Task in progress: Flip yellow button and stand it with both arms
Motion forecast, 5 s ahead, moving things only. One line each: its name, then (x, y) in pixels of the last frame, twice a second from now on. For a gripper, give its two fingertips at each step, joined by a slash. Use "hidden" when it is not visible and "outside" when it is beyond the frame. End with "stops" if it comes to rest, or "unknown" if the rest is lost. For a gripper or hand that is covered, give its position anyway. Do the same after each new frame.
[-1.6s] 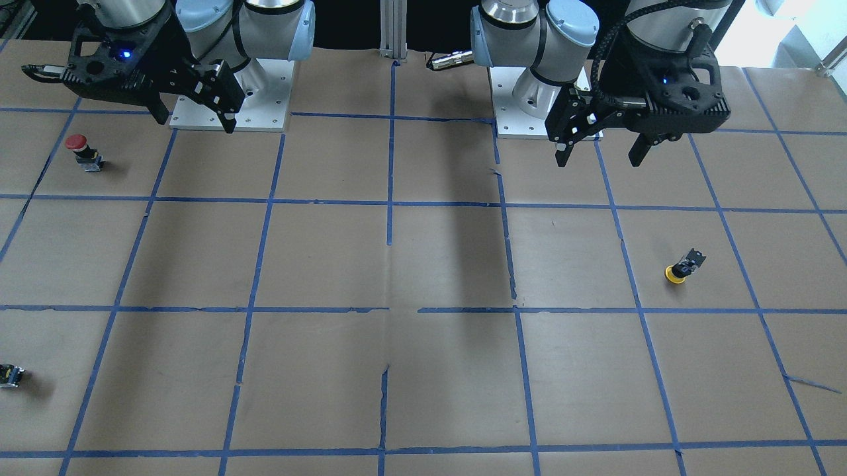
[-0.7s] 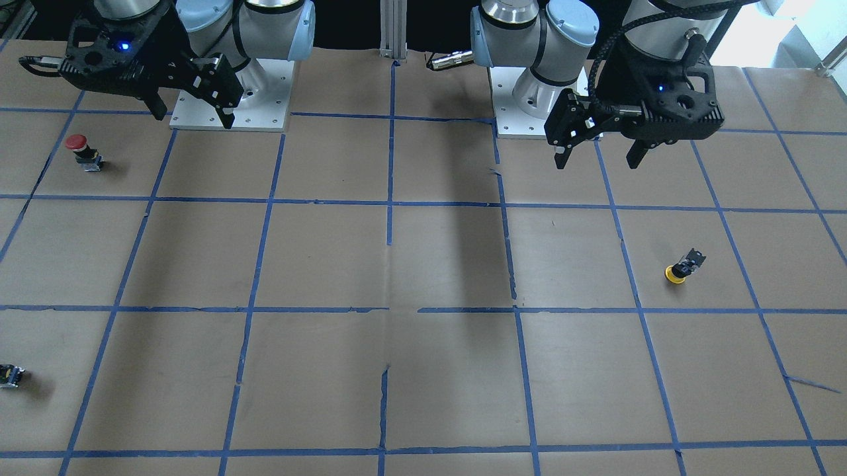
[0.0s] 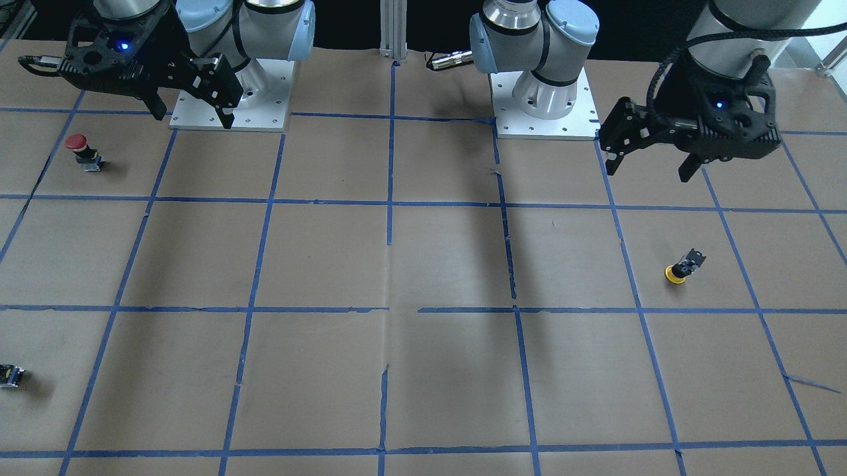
yellow push button: (684, 267) (684, 267) (684, 267) (684, 267) (684, 267) (684, 267) (684, 267) (684, 267) (683, 266) (681, 265) (641, 250)
robot's left gripper: (679, 179)/(612, 172) (749, 233)/(690, 213) (764, 270)/(711, 242) (737, 264)/(691, 235) (723, 264)/(685, 230) (715, 272)/(678, 239) (706, 276)/(671, 244) (707, 278)/(676, 247) (697, 270)/(684, 257) (701, 267)/(687, 256) (667, 252)/(652, 240)
robot's right gripper: (228, 124)/(166, 116) (228, 124)/(167, 115) (228, 120)/(167, 112) (227, 102)/(164, 94) (225, 91)/(163, 84) (223, 91)/(161, 82) (228, 97)/(168, 88) stops

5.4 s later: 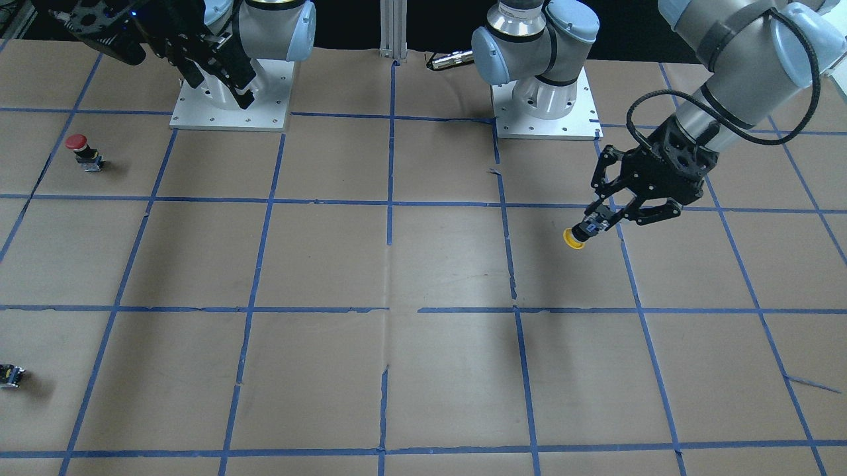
yellow push button: (588, 230) (497, 152) (443, 97) (409, 52) (401, 42) (400, 41) (400, 41) (399, 42) (398, 42) (367, 59) (288, 104)
robot's left gripper: (602, 227)/(586, 213) (512, 148)/(497, 130) (451, 89)/(440, 64) (424, 49)/(416, 20) (419, 44)/(412, 14) (419, 44)/(412, 14) (419, 45)/(412, 15) (419, 46)/(412, 16) (426, 56)/(412, 5) (441, 77)/outside (473, 114)/(437, 55)
robot's right gripper: (248, 106)/(204, 87) (284, 124)/(265, 96) (301, 112)/(296, 85) (325, 97)/(326, 70) (356, 71)/(357, 46) (364, 61)/(365, 37) (371, 68)/(371, 49) (376, 66)/(376, 55) (376, 67)/(376, 55) (345, 82)/(347, 72) (255, 146)/(260, 138)

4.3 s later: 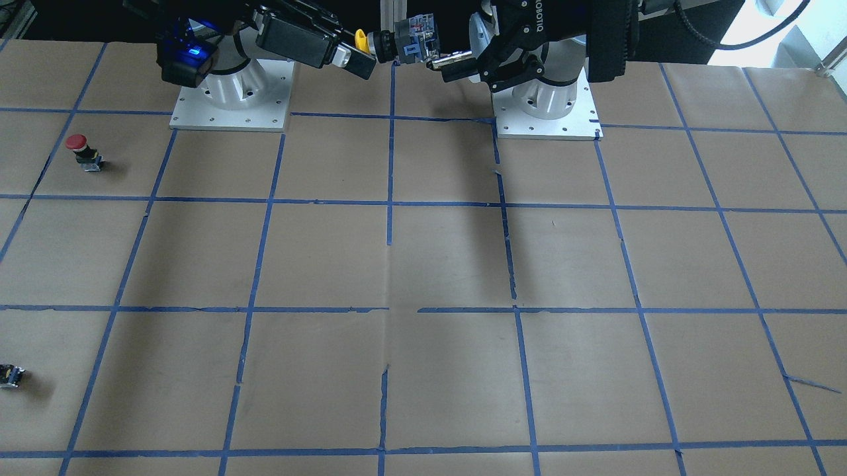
yellow push button: (397, 42) (318, 87) (240, 131) (161, 174) (84, 189) (58, 210) (38, 230) (29, 244) (35, 247) (40, 250) (45, 250)
robot's left gripper: (438, 70)/outside (456, 94)/(426, 26) (518, 163)/(472, 122) (584, 204)/(527, 181) (617, 191)/(557, 183) (610, 166)/(550, 163) (600, 166)/(540, 162) stops
robot's right gripper: (370, 70)/(370, 58) (274, 122)/(282, 113) (219, 174)/(215, 167) (143, 184)/(128, 178) (75, 196)/(52, 191) (47, 214)/(22, 210) (32, 235)/(8, 233) (25, 250)/outside (42, 255)/(16, 254) stops

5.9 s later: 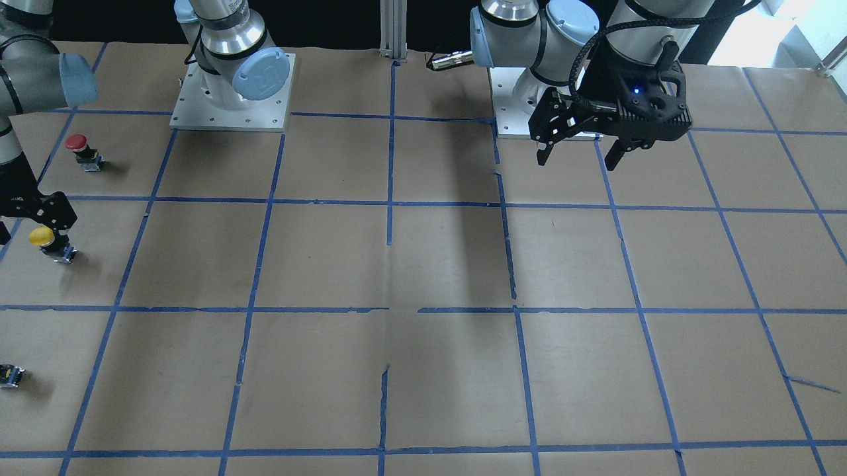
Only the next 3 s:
robot's right gripper: (61, 244)/(8, 241) (42, 236)/outside (14, 216)/outside (19, 190)/outside (66, 156)/(12, 144) (148, 128)/(92, 110) (227, 109)/(167, 94)

